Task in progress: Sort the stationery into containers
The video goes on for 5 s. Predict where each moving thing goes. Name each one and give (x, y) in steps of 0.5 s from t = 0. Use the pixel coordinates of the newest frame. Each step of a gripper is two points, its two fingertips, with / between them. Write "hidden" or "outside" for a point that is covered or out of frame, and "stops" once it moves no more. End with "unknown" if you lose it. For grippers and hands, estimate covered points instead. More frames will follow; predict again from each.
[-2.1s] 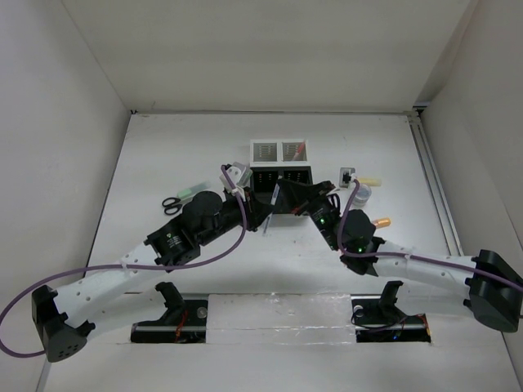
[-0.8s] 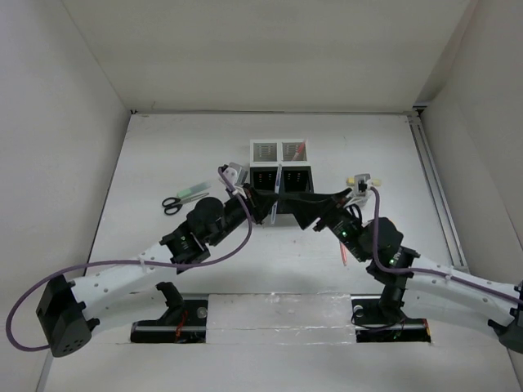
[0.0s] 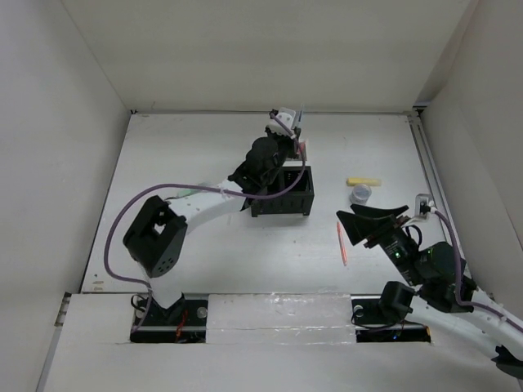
blue pen: (298, 131) (300, 133) (299, 144) (297, 152) stops
thin orange pen: (342, 243) (342, 243) (342, 243) (342, 243) (342, 243) (342, 243) (341, 243) (336, 239) (335, 239) (338, 234) (348, 224)
robot's left gripper: (297, 128)/(299, 128) (298, 133)/(299, 133) (298, 136)/(300, 137) (288, 139)/(308, 146) (267, 108)/(302, 113) (229, 172)/(261, 166) (216, 201)/(245, 190) (209, 201)/(238, 189) (207, 202)/(236, 190) (207, 202)/(235, 190) (214, 215)/(242, 206)
robot's right gripper: (337, 211)/(350, 205) (336, 215)/(352, 210) (329, 216)/(347, 211) (330, 216)/(347, 211) (323, 220)/(349, 218) (317, 238)/(345, 240) (330, 241)/(355, 246) (334, 244)/(340, 245) (333, 244)/(337, 244) (336, 239)/(336, 239) (349, 222)/(349, 222)

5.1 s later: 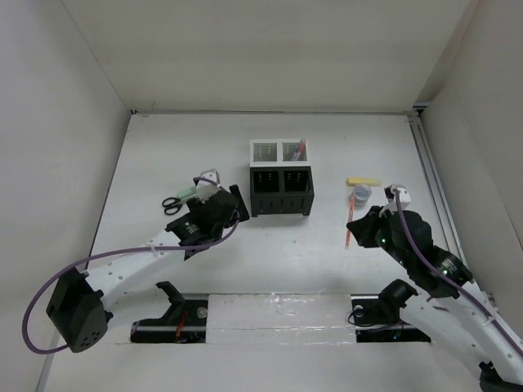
thin orange pen: (350, 221) (346, 225) (346, 226) (347, 224) (350, 221) (341, 221) (296, 228) (266, 222) (256, 216) stops
clear pen cap: hidden hidden hidden hidden hidden hidden (231, 170) (240, 174) (246, 177) stops
robot's left gripper: (214, 214)/(242, 206) (216, 221)/(239, 216) (218, 221)/(233, 218) (223, 219)/(233, 217) (228, 217)/(230, 217) (224, 212)/(225, 212) (221, 169)/(222, 168) (242, 172)/(243, 173) stops
robot's right gripper: (349, 223)/(349, 223) (345, 228)/(345, 228) (345, 229)/(345, 229) (346, 225)/(346, 225) (349, 223)/(349, 223) (347, 222)/(347, 222) (295, 233)/(295, 233) (262, 220)/(262, 220) (255, 219)/(255, 219) stops

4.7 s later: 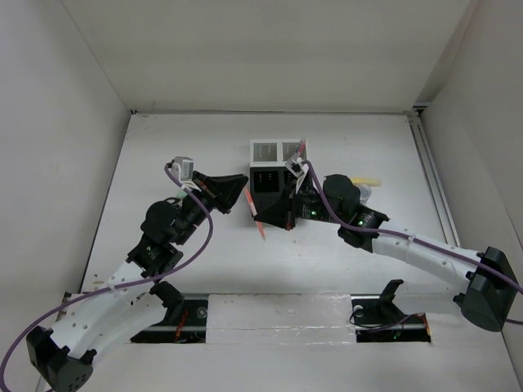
thin orange pen: (255, 213) (256, 212) (254, 215) (254, 214) (252, 212) (251, 210) (249, 207) (242, 202) (240, 200) (237, 200) (233, 202)
clear pen cap: (246, 177) (244, 177) (242, 175) (240, 173) (241, 173) (243, 174) (241, 173) (235, 171) (235, 170) (232, 170) (228, 171)
robot's left gripper: (244, 175)/(246, 175) (242, 175)/(243, 175) (239, 173)/(240, 173) (238, 172)/(239, 173) (239, 172)/(240, 172) (241, 172)/(242, 173) (239, 172)/(241, 173) (233, 170)/(234, 170) (234, 170)/(235, 170) (233, 170)/(234, 170) (228, 171)/(230, 172)
robot's right gripper: (255, 216)/(255, 216) (255, 215)/(255, 215) (254, 218)/(254, 218) (253, 217)/(253, 217) (251, 215)/(251, 215) (251, 213)/(251, 213) (249, 206)/(249, 206) (240, 201)/(240, 201) (239, 199)/(239, 199) (236, 199)/(236, 199) (233, 200)/(233, 200)

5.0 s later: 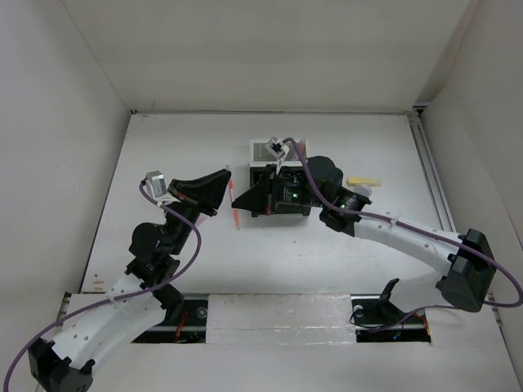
thin orange pen: (233, 202) (236, 199) (238, 188) (264, 159) (291, 136) (295, 133) (293, 136) hidden hidden (301, 154) (301, 154)
clear pen cap: (228, 171) (229, 170) (232, 163) (263, 138) (291, 116) (295, 113) (293, 116) hidden hidden (306, 145) (306, 145)
robot's left gripper: (229, 171)/(230, 171) (230, 171)/(231, 171) (231, 173)/(241, 177) (201, 165)/(222, 174) (187, 186)/(214, 187) (188, 187)/(216, 192) (189, 188)/(217, 193) (189, 188)/(216, 194) (187, 188)/(214, 194) (186, 189)/(216, 186) (185, 192)/(216, 183)
robot's right gripper: (233, 200)/(233, 200) (237, 199)/(237, 199) (236, 190)/(236, 190) (256, 168)/(256, 168) (301, 130)/(301, 130) (293, 132)/(293, 132) (292, 147)/(292, 147) (288, 154)/(296, 149) (291, 146)/(303, 138) (347, 141)/(376, 146) (364, 181)/(391, 187)

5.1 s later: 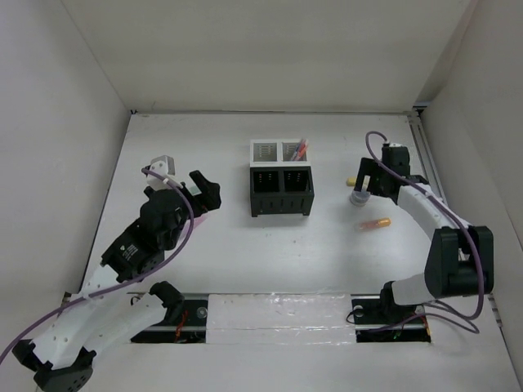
small clear jar of paper clips: (360, 194) (360, 194) (360, 194) hidden hidden hidden hidden (263, 158) stops
robot's left gripper: (187, 193)/(218, 185) (186, 195)/(218, 186) (185, 194)/(216, 186) (185, 194)/(216, 186) (181, 195)/(212, 185) (180, 196)/(211, 185) (180, 196)/(211, 185) (181, 196)/(212, 185) (181, 196)/(213, 186) (179, 189)/(207, 173) (182, 184)/(198, 159)
robot's right gripper: (359, 186)/(385, 192) (353, 193)/(375, 197) (352, 195)/(369, 197) (347, 174)/(365, 175) (270, 130)/(285, 124) (254, 150)/(267, 143) (259, 155)/(273, 148) (258, 151)/(275, 142) (256, 147)/(277, 134) (297, 156)/(324, 138) (301, 184)/(325, 166)

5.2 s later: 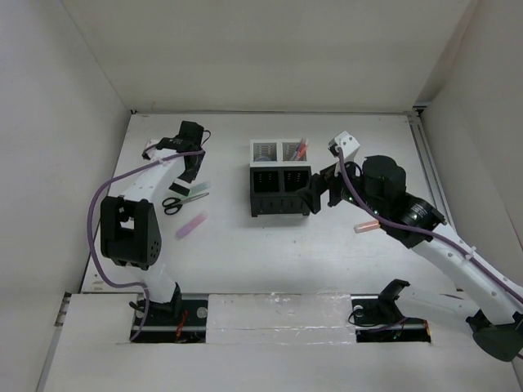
green highlighter: (193, 189) (193, 189) (193, 189) (193, 188) (191, 173) (189, 159) (261, 143) (263, 151) (265, 158) (266, 163) (266, 166)
robot's left gripper: (184, 190)/(195, 164) (187, 198)/(194, 176) (186, 196)/(191, 180) (188, 192)/(190, 184) (186, 185)/(188, 181) (186, 136)/(190, 132) (244, 143)/(249, 143) (261, 154)/(266, 154) (265, 158)/(269, 159) (266, 164)/(270, 165) (263, 167)/(275, 168)
robot's right gripper: (296, 191)/(319, 172) (292, 197)/(314, 178) (292, 199)/(313, 179) (292, 199)/(313, 179) (292, 198)/(314, 179) (303, 191)/(326, 173) (316, 187)/(342, 172) (319, 187)/(345, 172) (320, 188)/(347, 174) stops

